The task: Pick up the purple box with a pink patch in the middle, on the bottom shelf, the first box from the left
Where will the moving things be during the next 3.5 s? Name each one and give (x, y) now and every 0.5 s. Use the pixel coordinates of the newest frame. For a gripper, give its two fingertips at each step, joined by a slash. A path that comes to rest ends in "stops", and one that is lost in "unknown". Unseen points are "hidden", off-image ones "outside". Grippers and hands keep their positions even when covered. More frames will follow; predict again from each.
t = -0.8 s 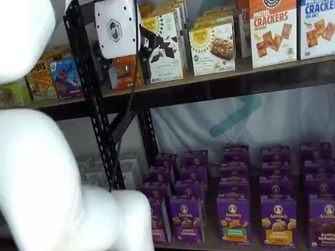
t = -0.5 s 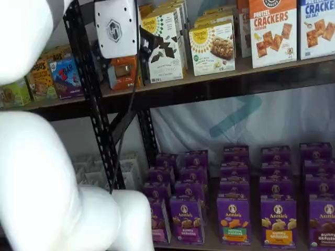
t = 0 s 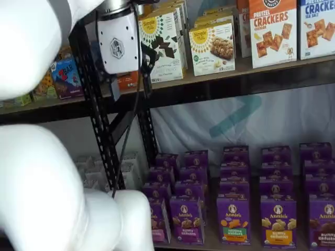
gripper: (117, 97)/(147, 94) (121, 125)/(149, 124) (125, 154)/(150, 155) (134, 175)/(158, 174) (139, 195)/(162, 194) (140, 210)/(162, 211) (137, 221)/(157, 221) (133, 223)/(152, 224)

